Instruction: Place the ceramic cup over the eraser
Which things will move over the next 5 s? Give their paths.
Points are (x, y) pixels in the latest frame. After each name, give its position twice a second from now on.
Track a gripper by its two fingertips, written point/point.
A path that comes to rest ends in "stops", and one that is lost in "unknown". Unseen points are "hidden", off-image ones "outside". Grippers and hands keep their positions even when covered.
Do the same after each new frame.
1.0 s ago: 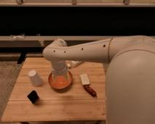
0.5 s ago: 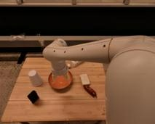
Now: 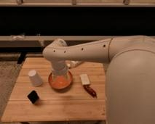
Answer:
robot's right gripper: (55, 81)/(70, 80) (55, 81)/(70, 80) (55, 81)/(70, 80) (54, 81)/(69, 79) (41, 80)/(56, 76) (31, 80)/(45, 74) (28, 81)/(41, 75) (26, 80)/(39, 73) (27, 78)/(40, 71) (27, 78)/(40, 72) (29, 79)/(35, 76)

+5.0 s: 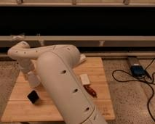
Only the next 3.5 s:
white ceramic cup: (33, 80) (32, 78) (30, 79) (30, 84) (31, 90) (32, 94) (33, 95) (36, 96)
robot's right gripper: (29, 79)/(35, 76) (30, 77)/(31, 76) (28, 76)/(30, 75) (29, 81)/(30, 81) (28, 87)/(29, 86) (27, 92)/(32, 88) (23, 98)/(38, 85) (24, 100)/(40, 86)

